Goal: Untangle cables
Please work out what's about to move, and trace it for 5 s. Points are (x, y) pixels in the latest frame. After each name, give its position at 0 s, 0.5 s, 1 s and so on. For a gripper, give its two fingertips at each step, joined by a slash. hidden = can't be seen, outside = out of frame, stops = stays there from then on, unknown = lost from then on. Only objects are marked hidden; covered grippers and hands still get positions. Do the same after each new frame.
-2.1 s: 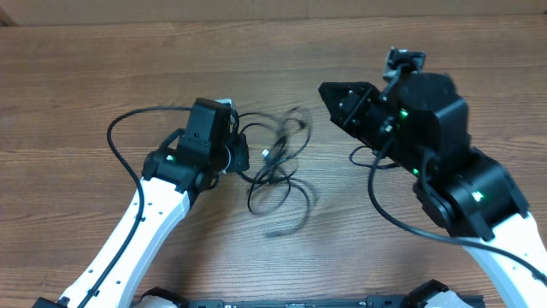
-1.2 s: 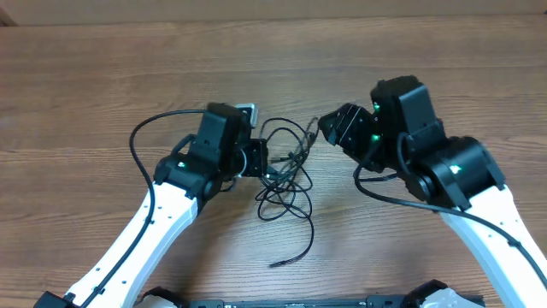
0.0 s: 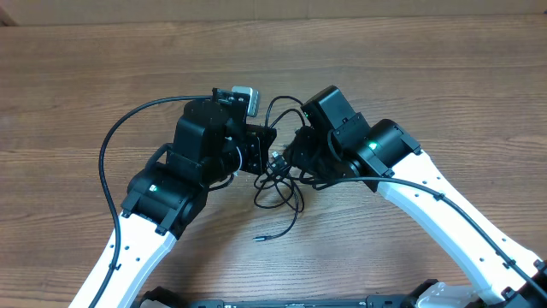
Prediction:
short black cable: (281, 144) (278, 142) (277, 133) (282, 118) (287, 103) (287, 107) (285, 124) (285, 139) (281, 143) (280, 144) (275, 144)
black cable with silver plug: (279, 181) (278, 177) (278, 167) (279, 153) (280, 139) (282, 139) (286, 154) (286, 172) (280, 177) (277, 178) (272, 177)
long thin black cable: (279, 166) (277, 163) (277, 152) (280, 136) (283, 120) (283, 121) (281, 138) (279, 155) (276, 159) (274, 160) (271, 159)
robot's left gripper: (273, 131)/(273, 131) (272, 122)/(272, 122) (250, 133)/(251, 133) (253, 134)/(253, 134) (258, 132)/(258, 132) (258, 132)/(261, 132) (262, 137)/(263, 137) (261, 140)/(262, 140) (264, 141)/(265, 141) (274, 140)/(276, 140) (269, 136)/(270, 137)
robot's right gripper: (289, 156)/(303, 163) (295, 159)/(295, 159) (279, 133)/(279, 133) (282, 118)/(282, 118) (285, 102)/(285, 102) (285, 98)/(285, 98) (281, 74)/(281, 74) (291, 63)/(291, 63) (319, 102)/(346, 122) (315, 122)/(338, 138) (290, 130)/(310, 142)

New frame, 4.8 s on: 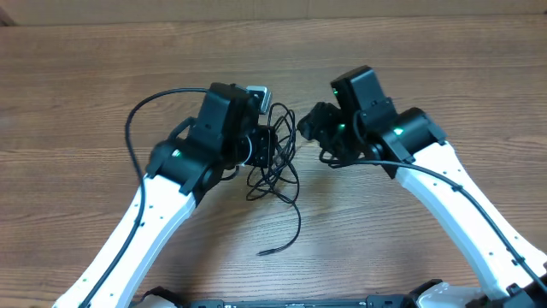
short black cable: (277, 144) (274, 145) (267, 145) (268, 133) (280, 119) (297, 117) (313, 115) (327, 113) (308, 115) (225, 131) (240, 134)
black cable with silver plug: (275, 178) (268, 175) (261, 173) (266, 158) (276, 142) (283, 139) (291, 136) (297, 132) (283, 131) (223, 141) (243, 144)
long thin black cable: (273, 159) (270, 160) (263, 158) (267, 145) (277, 132) (287, 128) (297, 124) (306, 121) (289, 124) (218, 149) (237, 155)
robot's left gripper: (273, 137)/(274, 138) (266, 136)/(267, 136) (256, 139)/(257, 139) (238, 142)/(238, 142) (242, 138)/(242, 138) (257, 132)/(257, 132) (243, 135)/(244, 135) (229, 139)/(229, 139) (192, 144)/(193, 144) (167, 151)/(168, 151) (208, 137)/(212, 137)
robot's right gripper: (301, 128)/(322, 141) (281, 133)/(302, 144) (277, 147)/(277, 147) (278, 120)/(278, 120) (311, 104)/(311, 104) (308, 107)/(308, 107) (339, 96)/(340, 96) (395, 85)/(395, 85) (446, 73)/(446, 73) (481, 72)/(486, 74) (438, 112)/(459, 136)

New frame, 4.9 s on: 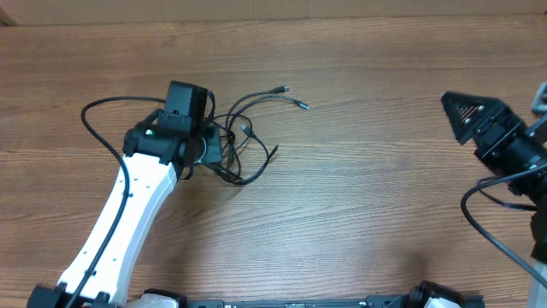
short black cable: (238, 133) (248, 140) (250, 141) (250, 143) (250, 144) (249, 144) (262, 142) (279, 139) (295, 140) (304, 138) (307, 129)
black cable with silver plug: (242, 141) (249, 155) (250, 157) (250, 157) (250, 157) (248, 159) (255, 167) (264, 176) (276, 190) (282, 198) (280, 196)
long thin black cable: (236, 153) (243, 164) (244, 166) (244, 166) (244, 166) (243, 166) (252, 171) (263, 176) (279, 192) (287, 203) (284, 200)
robot's left gripper: (201, 146)/(205, 146) (233, 111)/(239, 111) (244, 110)/(250, 111) (214, 122)/(216, 122) (213, 131)/(220, 129) (211, 132)/(221, 129) (210, 135)/(220, 132) (201, 135)/(214, 132) (208, 126)/(226, 122) (262, 137)/(279, 144) (274, 133)/(289, 145)
robot's right gripper: (445, 101)/(468, 123) (381, 128)/(407, 142) (307, 148)/(337, 153) (271, 153)/(293, 136) (250, 146)/(267, 116) (238, 148)/(238, 148) (253, 120)/(253, 120) (270, 89)/(270, 89) (310, 95)/(310, 95) (317, 82)/(317, 82) (319, 69)/(319, 69)

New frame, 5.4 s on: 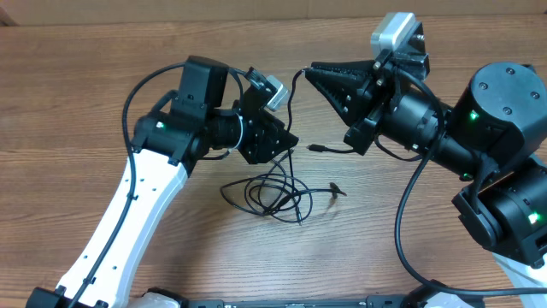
short black cable: (299, 127) (310, 122) (280, 115) (239, 113) (236, 116) (228, 106) (226, 105) (220, 111) (212, 114) (218, 105) (224, 96)
black cable with silver plug: (276, 193) (272, 192) (237, 164) (217, 146) (230, 165) (220, 153) (234, 156) (232, 178) (219, 200) stops
long thin black cable: (279, 197) (275, 194) (233, 164) (215, 147) (216, 161) (207, 147) (227, 156) (236, 181) (232, 202) stops
robot's left gripper: (285, 128)/(296, 139) (277, 137)/(277, 137) (218, 93)/(218, 93) (208, 73)/(208, 73) (207, 69)/(207, 69) (200, 41)/(200, 41) (193, 24)/(193, 25) (187, 15)/(188, 15) (183, 23)/(184, 23) (188, 27)/(188, 27) (213, 21)/(214, 21)
robot's right gripper: (311, 70)/(311, 70) (341, 68)/(341, 68) (366, 85)/(407, 67) (318, 107)/(346, 86) (260, 159)/(267, 133) (244, 161)/(252, 140) (239, 152)/(246, 126) (245, 137)/(245, 137) (252, 123)/(267, 100) (247, 123)/(247, 89) (256, 135)/(236, 93)

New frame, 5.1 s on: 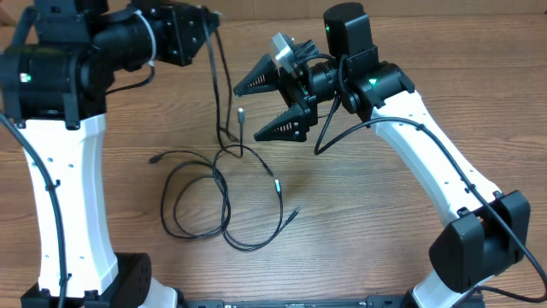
short black cable: (225, 94) (243, 101) (248, 108) (243, 116) (253, 112) (292, 94) (356, 83) (448, 90) hidden hidden hidden
robot's left gripper: (223, 20)/(223, 20) (247, 27)/(248, 27) (242, 31)/(242, 31) (240, 32)/(241, 32) (231, 31)/(249, 34) (218, 36)/(262, 42) (226, 49)/(267, 59) (209, 75)/(256, 99) (229, 94)/(272, 121) (235, 100)/(276, 126) (238, 107)/(275, 130)
robot's right gripper: (256, 135)/(236, 93) (255, 128)/(239, 88) (257, 135)/(235, 95) (234, 146)/(220, 124) (238, 121)/(238, 121) (278, 83)/(278, 83) (347, 51)/(347, 51) (455, 55)/(455, 55) outside outside outside

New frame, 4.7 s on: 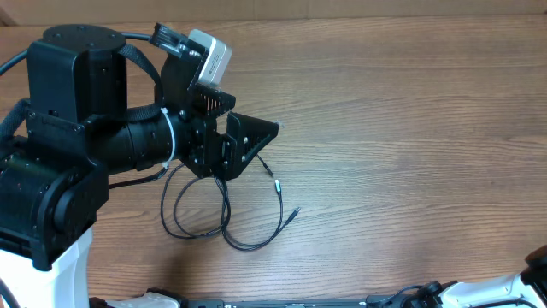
robot's left gripper: (236, 104)/(276, 130) (229, 111)/(265, 134) (139, 197)/(186, 226) (126, 190)/(173, 192) (132, 179)/(174, 167) (178, 154)/(214, 153) (189, 176)/(221, 170) (206, 205)/(234, 193) (220, 221)/(249, 214) (217, 239)/(236, 236) (217, 237)/(246, 237)
robot's right gripper: outside outside (483, 45)/(518, 46) (390, 124)/(419, 93) (354, 176)/(361, 120) (352, 179)/(357, 123) stops

